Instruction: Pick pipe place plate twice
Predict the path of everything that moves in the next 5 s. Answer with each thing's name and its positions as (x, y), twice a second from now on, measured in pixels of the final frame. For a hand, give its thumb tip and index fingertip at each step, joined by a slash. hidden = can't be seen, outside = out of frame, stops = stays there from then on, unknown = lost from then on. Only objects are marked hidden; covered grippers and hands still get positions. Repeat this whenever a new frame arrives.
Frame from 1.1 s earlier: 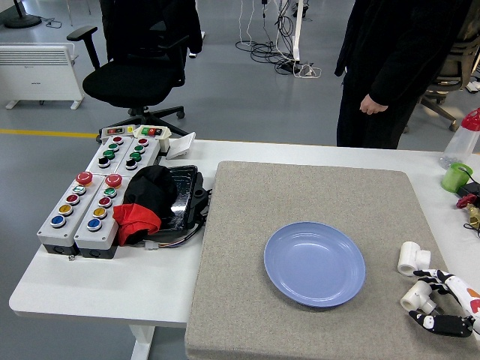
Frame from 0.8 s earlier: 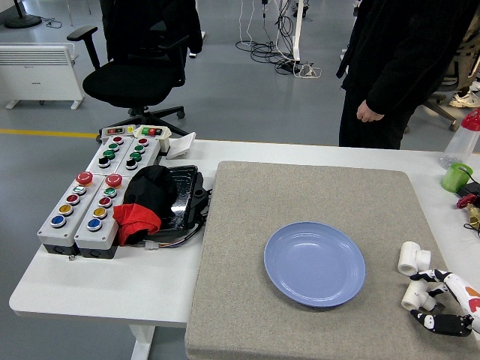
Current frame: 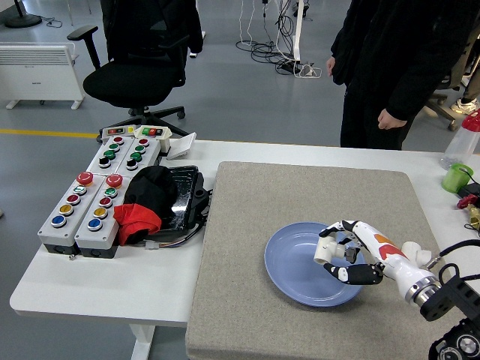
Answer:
white pipe tee with metal threaded end: (332, 250) (295, 263) (293, 263) (293, 263) (293, 263) (293, 263) (293, 263) (293, 263) stops
larger white pipe tee: (413, 259) (413, 259) (413, 259) (413, 259) (412, 258) (411, 256) (371, 240) (341, 255) (341, 269) (337, 268) (334, 268)
black and white robot hand: (325, 265)/(320, 235) (292, 278)/(283, 250) (313, 268)/(314, 216) (372, 256)/(381, 204) (395, 273)/(405, 229) (396, 266)/(400, 236) (360, 253)/(357, 220) (333, 269)/(326, 236) (337, 281)/(328, 239) (342, 270)/(333, 220) (394, 231)/(392, 189)
human hand on the left: (329, 76)/(331, 74) (327, 80)/(325, 76) (326, 79)/(324, 75) (345, 84)/(344, 81) (386, 98)/(389, 100) (389, 100)/(392, 97) (394, 103)/(393, 99) (392, 103)/(391, 98) (391, 102)/(390, 98) (392, 105)/(391, 100) (392, 107)/(390, 102)
human hand on the right: (379, 121)/(380, 128) (395, 118)/(397, 124) (409, 120)/(411, 125) (432, 127)/(434, 131) outside outside (453, 123)/(444, 120) (453, 122)/(444, 119) (457, 117)/(446, 111) (471, 85)/(463, 73) (473, 80)/(464, 70)

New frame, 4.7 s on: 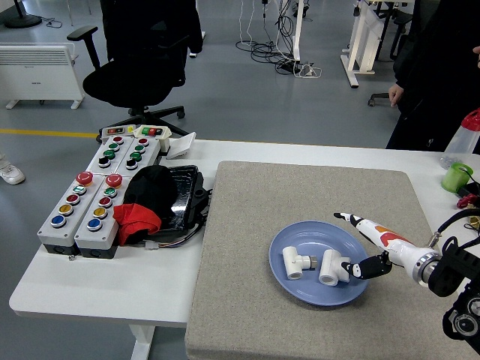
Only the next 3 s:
black and white robot hand: (343, 264)/(335, 214) (428, 209)/(431, 172) outside outside outside outside outside
human hand on the left: (392, 106)/(391, 102) (391, 107)/(390, 103) (395, 102)/(395, 97) outside outside outside (374, 99)/(367, 96)
human hand on the right: (478, 66)/(473, 50) (469, 89)/(458, 82) (459, 107)/(447, 104) (452, 117)/(440, 114) stops

